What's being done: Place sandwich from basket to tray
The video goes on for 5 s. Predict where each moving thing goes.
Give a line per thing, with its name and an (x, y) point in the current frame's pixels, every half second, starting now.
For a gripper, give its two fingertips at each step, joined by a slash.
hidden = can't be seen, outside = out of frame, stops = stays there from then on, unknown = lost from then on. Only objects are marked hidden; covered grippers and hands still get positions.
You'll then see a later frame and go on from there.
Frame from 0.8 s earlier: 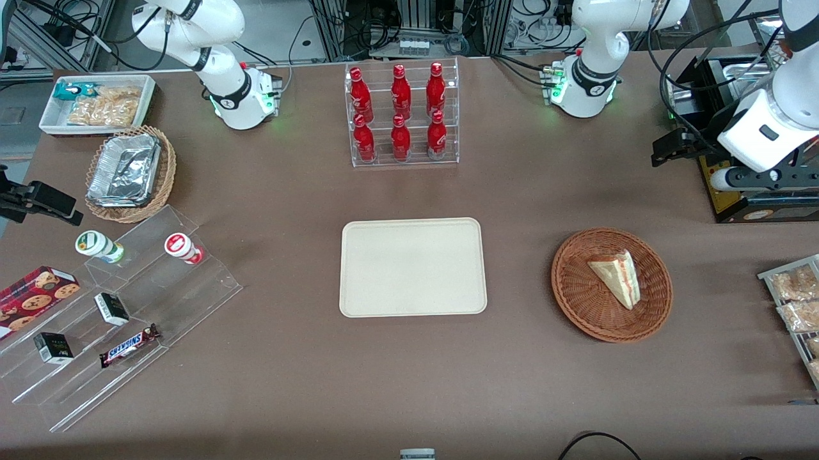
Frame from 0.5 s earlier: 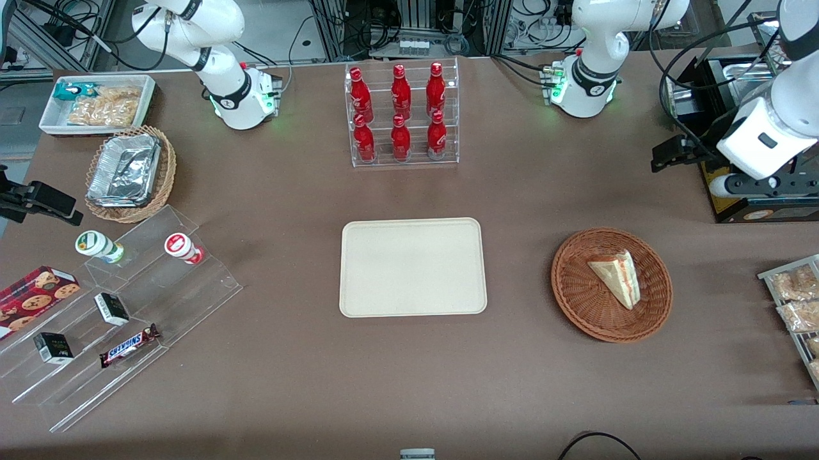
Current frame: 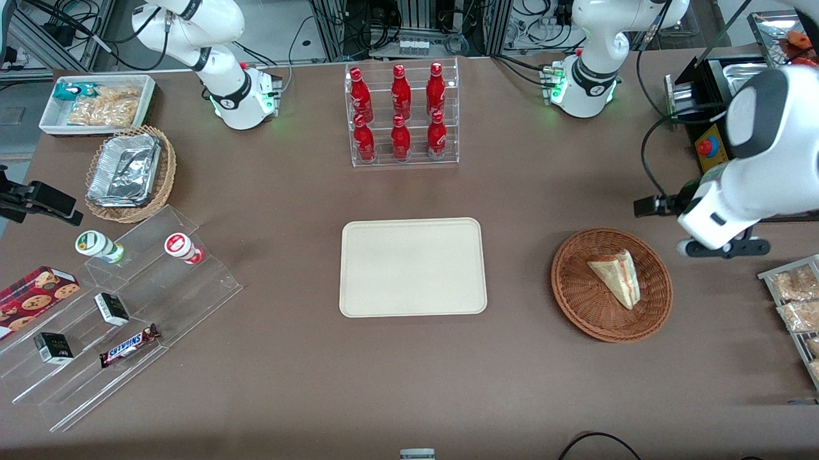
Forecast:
triangular sandwich: (617, 277) (617, 277) (617, 277) (617, 277) (619, 275) (595, 278) (513, 280) (468, 274) (429, 268) (418, 266) (418, 266)
gripper: (638, 212)/(683, 211) (616, 247)/(655, 245) (611, 266)/(642, 251) (605, 278)/(629, 259) (613, 266)/(622, 260) (601, 265)/(607, 264) (509, 267)/(515, 266) (436, 252)/(441, 251) (418, 250)/(423, 250) (408, 255)/(428, 253) (435, 247)/(473, 239)

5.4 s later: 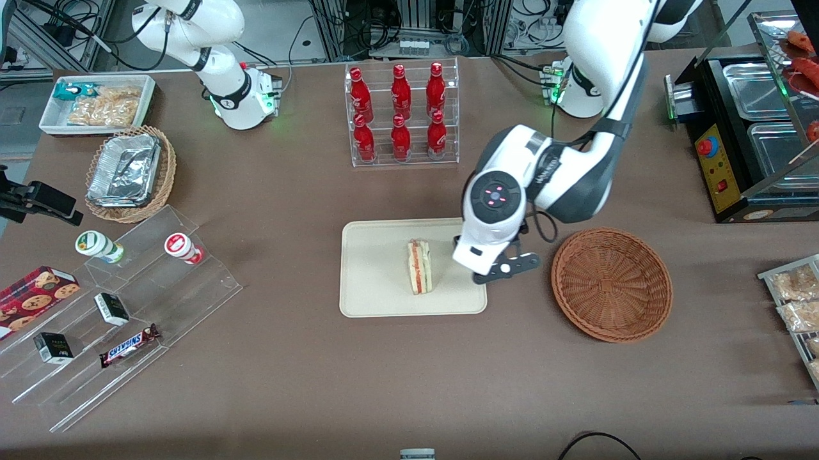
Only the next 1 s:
gripper: (472, 248)/(510, 236) (548, 244)/(589, 233) (611, 212)/(658, 207)

